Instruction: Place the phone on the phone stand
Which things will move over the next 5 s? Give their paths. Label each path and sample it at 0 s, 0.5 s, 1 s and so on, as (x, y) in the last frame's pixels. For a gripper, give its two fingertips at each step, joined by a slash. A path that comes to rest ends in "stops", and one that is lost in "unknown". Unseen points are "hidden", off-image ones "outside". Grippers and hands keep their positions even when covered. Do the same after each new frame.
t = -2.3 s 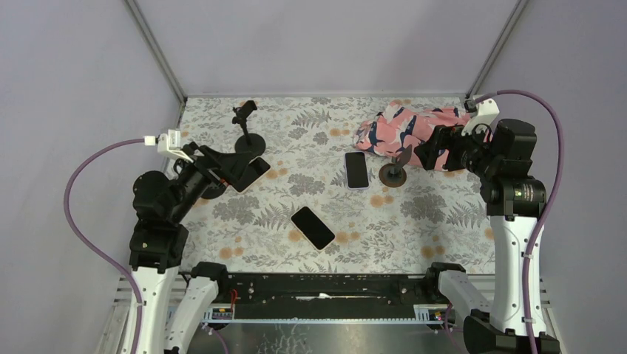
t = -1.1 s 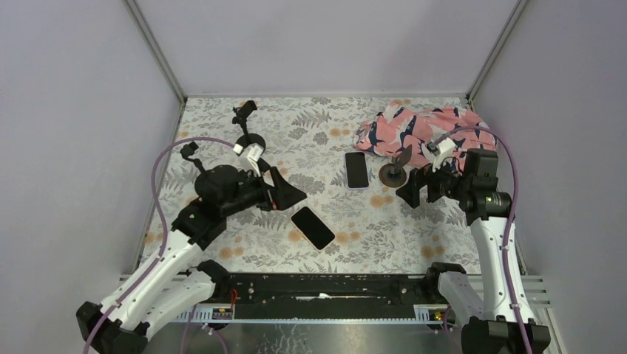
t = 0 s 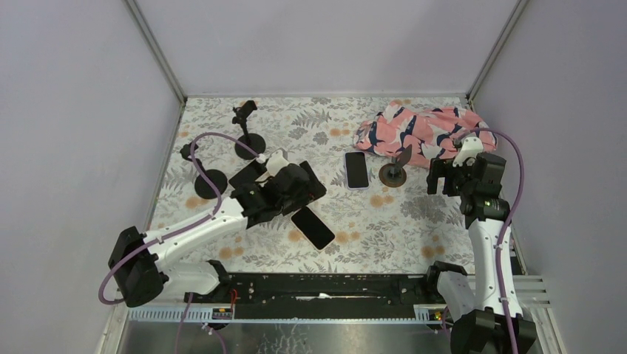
robot's left gripper: (302, 201)/(325, 189) (296, 226)/(319, 213) (304, 226)/(328, 216) (298, 228)/(322, 216) (296, 231)/(319, 220) (297, 230)/(320, 219) (299, 228)/(321, 214) (300, 230)/(321, 217) (300, 232)/(322, 219) (303, 232)/(321, 223) (308, 219)/(329, 218)
robot's right gripper: (427, 178)/(457, 176) (429, 178)/(458, 177) (429, 178)/(458, 177) (429, 178)/(458, 177) (429, 178)/(458, 177) (429, 178)/(458, 177) (429, 178)/(458, 177) (429, 178)/(458, 177) (428, 178)/(458, 177) (427, 178)/(456, 176) (408, 183)/(431, 178)

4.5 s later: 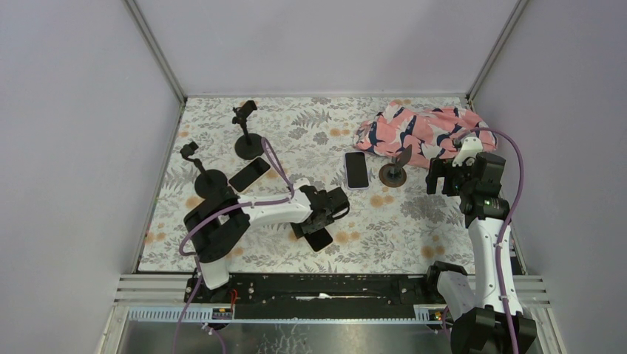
black phone with cream case: (313, 230) (321, 221) (343, 214) (366, 208) (376, 213) (378, 214) (397, 181) (414, 155) (410, 152) (410, 158) (420, 159)
robot's left gripper: (303, 232)/(321, 223) (311, 217)/(331, 217) (337, 203)/(357, 207) (358, 201)/(377, 207) (370, 206)/(388, 214) (368, 206)/(387, 215) (352, 187)/(373, 201) (305, 172)/(331, 187) (311, 202)/(334, 212) (333, 209)/(354, 217) (336, 210)/(356, 218)
robot's right gripper: (427, 178)/(456, 176) (405, 184)/(428, 178) (391, 188)/(403, 187) (384, 188)/(392, 191) (380, 192)/(386, 194) (382, 193)/(383, 194) (403, 170)/(405, 170) (429, 137)/(431, 138) (426, 133)/(428, 134) (419, 143)/(421, 144) (431, 143)/(433, 143)

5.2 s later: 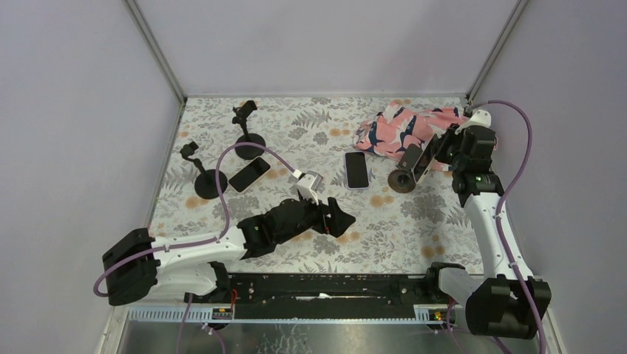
robot's right gripper: (437, 142)/(439, 143) (425, 147)/(428, 147) (416, 136)/(418, 135) (416, 137)/(417, 135) (426, 134)/(426, 133) (424, 140)/(424, 138) (423, 144)/(424, 140) (422, 148)/(425, 139) (423, 149)/(428, 133) (425, 143)/(430, 129) (430, 139)/(436, 125)

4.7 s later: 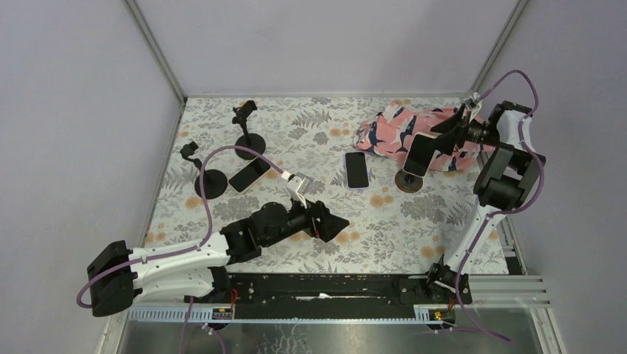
black clamp phone stand: (248, 132) (248, 132) (248, 132) (248, 132) (248, 132) (248, 132) (248, 132) (249, 132) (256, 134) (277, 148) (312, 174)
robot's left gripper: (331, 211)/(349, 222) (324, 200)/(344, 212) (298, 168)/(323, 180) (255, 138)/(280, 136) (233, 133)/(253, 122) (226, 111)/(241, 101) (229, 112)/(242, 105) (234, 113)/(241, 108) (239, 112)/(244, 109) (257, 114)/(262, 113) (294, 136)/(299, 138)
robot's right gripper: (426, 143)/(430, 129) (436, 131)/(446, 117) (451, 107)/(478, 88) (389, 165)/(407, 150) (383, 188)/(398, 172) stops

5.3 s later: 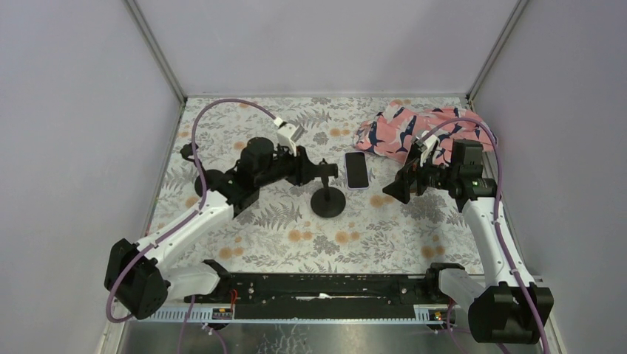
robot's left gripper: (317, 165)/(321, 167) (324, 176)/(329, 179) (317, 164)/(338, 176) (304, 179)/(323, 192) (308, 179)/(322, 187) (316, 177)/(331, 183) (306, 169)/(324, 174) (298, 171)/(316, 177) (297, 173)/(314, 179) stops
robot's right gripper: (383, 189)/(397, 173) (382, 190)/(396, 174) (382, 191)/(396, 174) (382, 196)/(394, 178) (382, 199)/(393, 181) (373, 196)/(383, 180) (354, 173)/(373, 162) (346, 162)/(369, 158) (343, 173)/(367, 169) (344, 175)/(368, 168) (344, 171)/(368, 164)

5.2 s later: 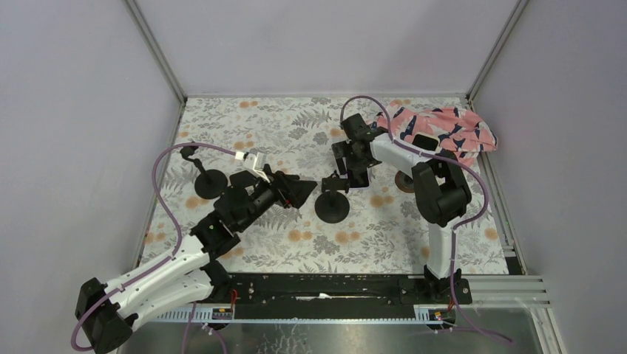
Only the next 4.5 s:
black phone with lavender case: (357, 169) (357, 169) (357, 169) (357, 169) (358, 169) (359, 168) (361, 149) (359, 128) stops
robot's left gripper: (301, 177)/(317, 182) (300, 177)/(316, 183) (300, 177)/(316, 183) (302, 178)/(318, 183) (303, 178)/(318, 183) (306, 158)/(322, 164) (315, 137)/(332, 143) (329, 137)/(344, 141) (345, 146)/(359, 146) (357, 143)/(357, 143)
robot's right gripper: (344, 173)/(368, 166) (345, 177)/(369, 170) (344, 177)/(368, 170) (345, 177)/(367, 171) (348, 176)/(367, 171) (348, 175)/(368, 170) (350, 155)/(370, 149) (349, 130)/(369, 125) (347, 129)/(366, 126) (348, 134)/(367, 131)

